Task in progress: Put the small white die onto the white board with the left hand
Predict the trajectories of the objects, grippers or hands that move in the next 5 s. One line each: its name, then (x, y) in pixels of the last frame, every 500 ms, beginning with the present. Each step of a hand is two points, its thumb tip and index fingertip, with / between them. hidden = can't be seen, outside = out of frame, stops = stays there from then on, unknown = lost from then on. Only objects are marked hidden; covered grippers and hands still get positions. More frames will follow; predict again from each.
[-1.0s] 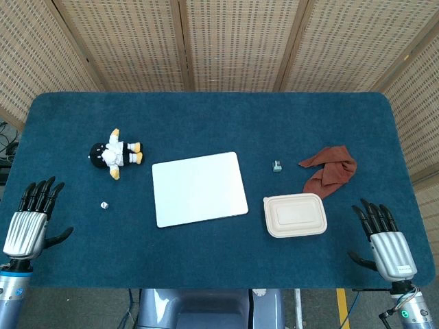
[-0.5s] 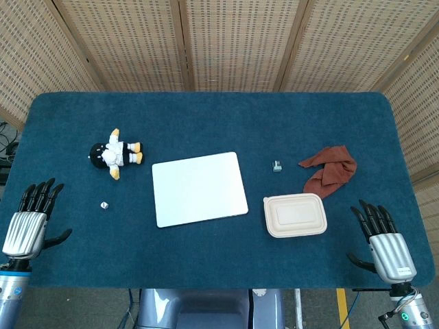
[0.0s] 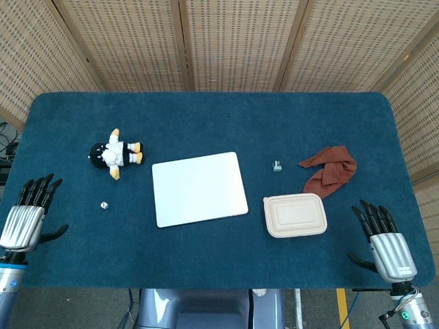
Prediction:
small white die: (104, 205) (104, 205) (104, 205) (104, 205) (104, 205) (104, 205) (104, 205) (104, 205) (110, 201) (133, 188) (152, 180)
left robot hand: (68, 225)/(62, 180) (68, 214)/(69, 184) (73, 204)/(77, 182) (92, 208)/(99, 187) (99, 210)/(106, 193) (102, 210)/(107, 196) (104, 209)/(107, 200) (104, 209)/(106, 201) (110, 205)/(112, 198) (132, 193)/(134, 185) (150, 185)/(154, 176)
right robot hand: (348, 253)/(353, 206) (347, 254)/(352, 207) (346, 253)/(350, 207) (350, 252)/(355, 206) (350, 252)/(355, 205) (351, 251)/(356, 204) (351, 250)/(357, 204) (352, 250)/(359, 204) (352, 250)/(359, 204) (353, 250)/(360, 204) (355, 249)/(362, 202)

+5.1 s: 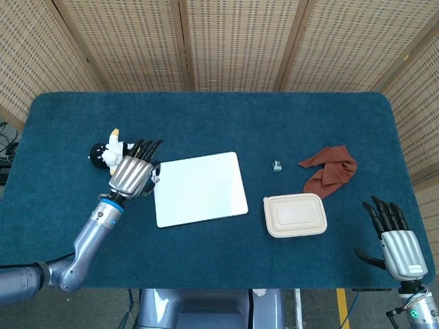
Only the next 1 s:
small white die: (156, 179) (163, 186) (162, 181)
left robot hand: (154, 184)/(157, 175) (140, 186)/(147, 157) (97, 214)/(97, 180)

